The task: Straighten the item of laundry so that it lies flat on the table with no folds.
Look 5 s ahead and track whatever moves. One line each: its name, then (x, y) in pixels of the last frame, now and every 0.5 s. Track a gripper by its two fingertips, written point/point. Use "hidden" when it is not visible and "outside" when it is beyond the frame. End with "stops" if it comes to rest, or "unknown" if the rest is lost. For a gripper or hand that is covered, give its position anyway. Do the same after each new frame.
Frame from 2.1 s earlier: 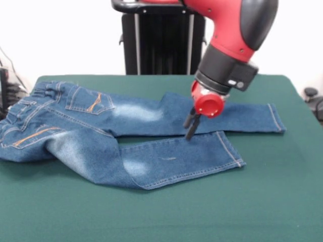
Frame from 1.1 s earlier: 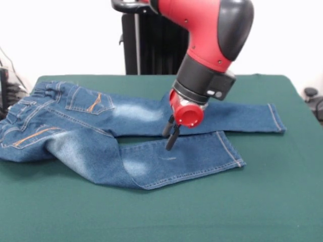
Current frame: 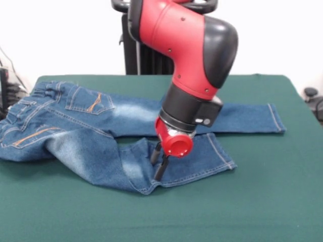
blue denim jeans: (122, 133) (119, 134) (119, 135) (120, 136) (121, 138) (121, 139) stops
gripper: (154, 179)/(151, 167) (135, 183)/(132, 171) (136, 191)/(132, 179) (142, 198)/(137, 184) (146, 206)/(142, 191) (147, 209)/(143, 194) (147, 210)/(143, 195) (154, 212)/(151, 196) (163, 217)/(161, 201) (165, 220)/(164, 203) (165, 220)/(164, 203)

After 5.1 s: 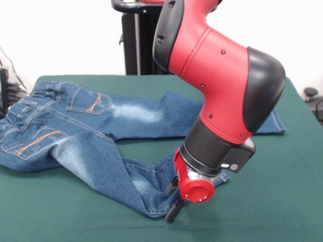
blue denim jeans: (123, 140) (124, 140) (125, 140) (126, 140) (127, 140) (128, 141) (129, 144) stops
gripper: (165, 220)/(164, 203) (175, 218)/(173, 201) (192, 220)/(191, 203) (193, 220)/(192, 203) (196, 220)/(195, 203) (209, 214)/(207, 196) (228, 206)/(224, 188) (238, 201)/(233, 184) (235, 192)/(232, 176) (223, 178)/(222, 164) (219, 167)/(219, 154)

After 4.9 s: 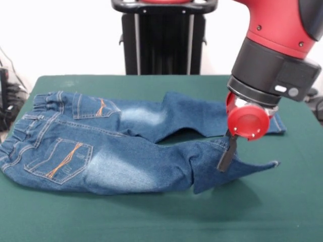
gripper: (219, 168)/(219, 155) (229, 160)/(229, 148) (224, 142)/(225, 132) (205, 128)/(206, 118) (216, 109)/(216, 95) (245, 99)/(239, 84) (232, 143)/(225, 123) (190, 208)/(186, 184) (198, 227)/(193, 203) (214, 215)/(208, 192) (196, 169)/(194, 153)

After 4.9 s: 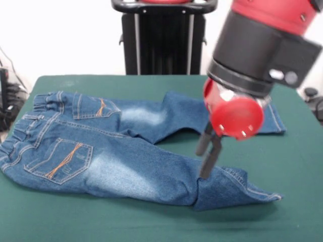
gripper: (201, 174)/(198, 157) (181, 168)/(180, 153) (179, 201)/(176, 183) (180, 219)/(177, 201) (197, 216)/(193, 199) (203, 194)/(199, 180) (211, 191)/(206, 178) (210, 199)/(205, 186) (207, 212)/(203, 198) (205, 209)/(202, 197) (175, 169)/(176, 159)

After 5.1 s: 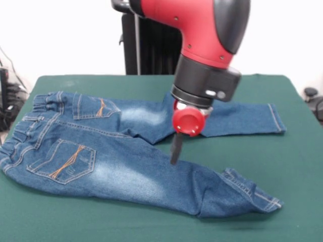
blue denim jeans: (132, 151) (132, 151) (132, 151) (132, 152) (132, 152) (132, 152) (132, 151) (132, 151) (131, 148) (131, 146) (130, 145)
gripper: (170, 162)/(171, 153) (165, 156)/(166, 146) (197, 167)/(194, 157) (206, 176)/(202, 166) (200, 182)/(197, 171) (197, 184)/(194, 173) (195, 179)/(195, 179) (193, 178)/(193, 178) (184, 150)/(184, 150) (181, 140)/(181, 140) (175, 139)/(175, 139)

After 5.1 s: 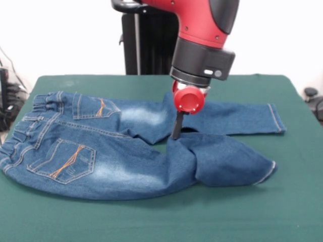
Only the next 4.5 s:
blue denim jeans: (130, 145) (126, 142) (123, 141) (122, 141) (120, 140) stops
gripper: (172, 137)/(172, 137) (156, 128)/(156, 128) (149, 122)/(149, 122) (151, 123)/(151, 123) (137, 120)/(137, 120) (130, 116)/(130, 115) (132, 119)/(130, 111) (148, 122)/(145, 114) (187, 129)/(182, 121) (186, 142)/(182, 133)

